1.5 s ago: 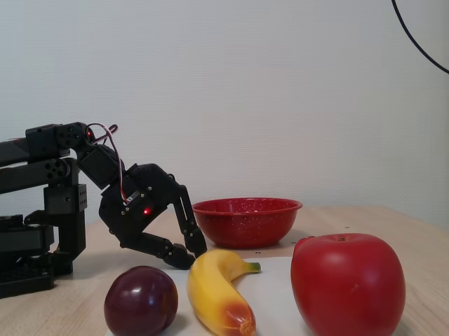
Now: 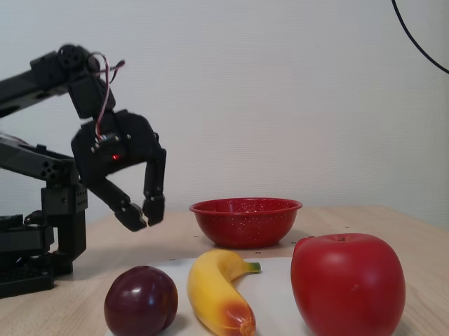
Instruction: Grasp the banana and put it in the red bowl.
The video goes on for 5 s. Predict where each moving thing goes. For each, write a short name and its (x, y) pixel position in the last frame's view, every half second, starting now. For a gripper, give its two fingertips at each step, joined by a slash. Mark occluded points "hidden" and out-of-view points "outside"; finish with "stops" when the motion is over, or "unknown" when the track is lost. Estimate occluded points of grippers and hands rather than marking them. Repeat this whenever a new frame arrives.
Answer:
yellow banana: (219, 289) (219, 289) (219, 289) (219, 289) (219, 289) (219, 289) (219, 289) (219, 289) (220, 272) (230, 228) (257, 189)
black robot gripper: (140, 229)/(154, 224) (150, 214)/(166, 211) (161, 200)/(179, 197) (134, 230)/(224, 231) (149, 253)/(250, 253) (156, 271)/(254, 270) (164, 289)/(258, 288) (174, 300)/(253, 299) (182, 282)/(241, 282) (191, 241)/(250, 239) (217, 208)/(272, 197)

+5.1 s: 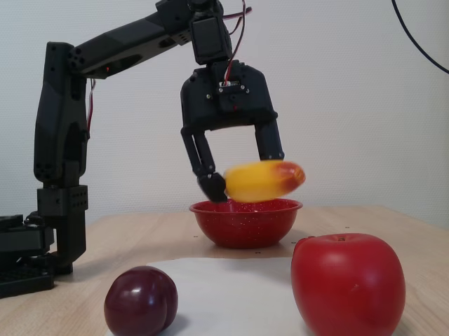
yellow banana: (262, 181) (254, 161) (247, 168) (250, 198) (259, 200) stops
black robot gripper: (222, 201)/(276, 189) (219, 181)/(260, 168) (214, 186)/(248, 173) (210, 205)/(246, 191) (215, 178)/(242, 163) (227, 157)/(239, 152) (227, 192)/(239, 188) (217, 247)/(229, 245) (196, 270)/(208, 268) (206, 261)/(218, 255) (251, 244)/(261, 234)

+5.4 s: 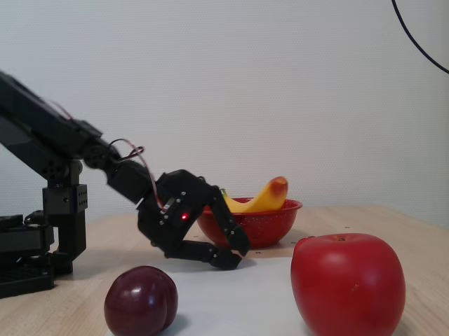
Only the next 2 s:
black robot gripper: (237, 265)/(246, 255) (214, 266)/(223, 257) (191, 267)/(200, 260) stops

